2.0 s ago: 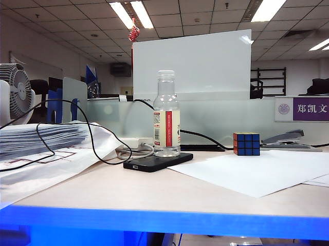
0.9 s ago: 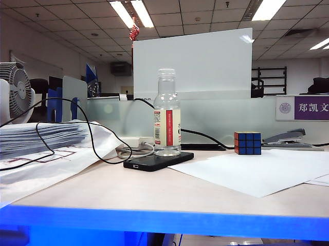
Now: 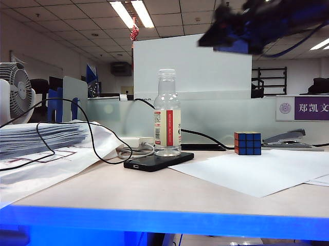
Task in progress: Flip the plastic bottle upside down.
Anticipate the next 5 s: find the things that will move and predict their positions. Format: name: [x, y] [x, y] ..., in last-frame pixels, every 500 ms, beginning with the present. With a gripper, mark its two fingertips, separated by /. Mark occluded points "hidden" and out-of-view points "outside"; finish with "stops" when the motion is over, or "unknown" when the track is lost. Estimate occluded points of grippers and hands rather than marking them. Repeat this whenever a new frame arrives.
clear plastic bottle: [167, 115] [167, 115] [167, 115] [167, 115] [160, 103] [139, 70] hidden hidden hidden hidden hidden
robot's right gripper: [198, 43]/[214, 48] [171, 59]/[196, 63] [154, 88]/[178, 90] [150, 88]/[174, 89] [157, 86]/[168, 87] [156, 63]/[163, 74] outside outside outside outside outside

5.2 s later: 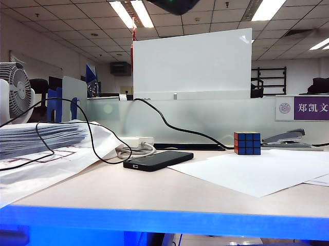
clear plastic bottle: hidden hidden hidden hidden [146, 50] [183, 92] [197, 113] [201, 111] [204, 115] stops
robot's left gripper: outside outside outside outside [156, 36]/[163, 26] [213, 85]/[222, 80] [207, 96]/[217, 95] [205, 79]/[225, 75] [203, 58]/[226, 51] outside outside

